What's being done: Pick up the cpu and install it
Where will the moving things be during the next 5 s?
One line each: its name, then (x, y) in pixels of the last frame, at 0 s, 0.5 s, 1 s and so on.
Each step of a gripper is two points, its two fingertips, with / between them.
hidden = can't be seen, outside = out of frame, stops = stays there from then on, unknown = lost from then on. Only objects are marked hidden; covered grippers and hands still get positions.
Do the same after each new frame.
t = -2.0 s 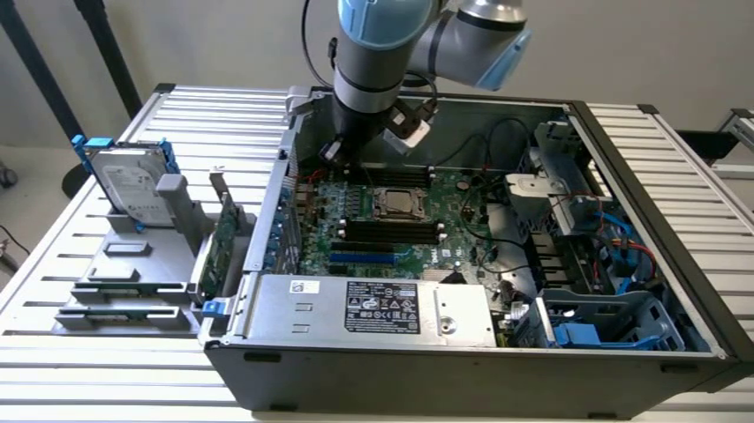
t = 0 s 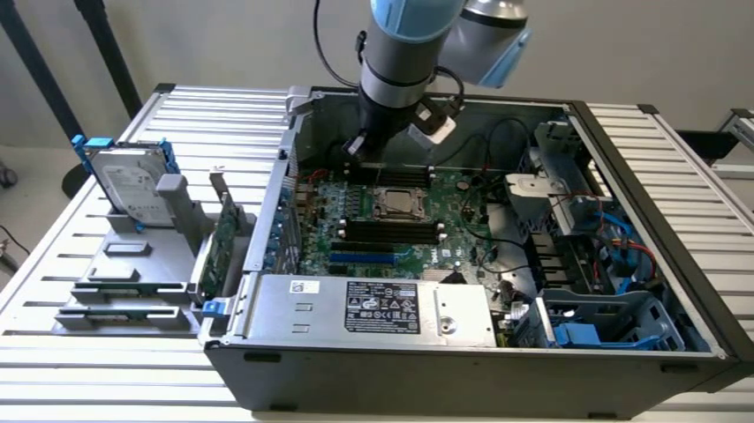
metal CPU socket lever: (378, 174) (390, 175) stops
gripper: (373, 159)/(373, 159) (380, 159)/(380, 159) (380, 163)/(380, 162) (380, 168)/(380, 167) (380, 172)/(380, 172) (380, 177)/(380, 177) stops

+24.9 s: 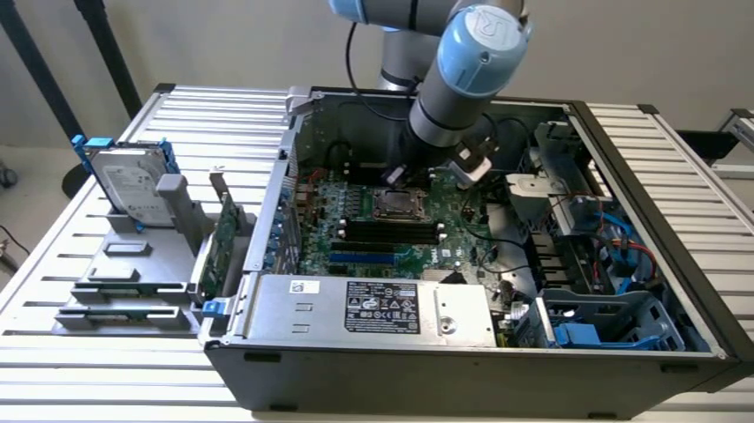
gripper: (403, 187)/(403, 187) (405, 188)/(405, 188) (407, 188)/(407, 188) (407, 187)/(408, 187) (408, 186)/(408, 186) (408, 186)/(408, 185) (407, 185)/(408, 185) (406, 184)/(407, 184) (400, 184)/(400, 184) (392, 184)/(392, 184) (387, 184)/(387, 184)

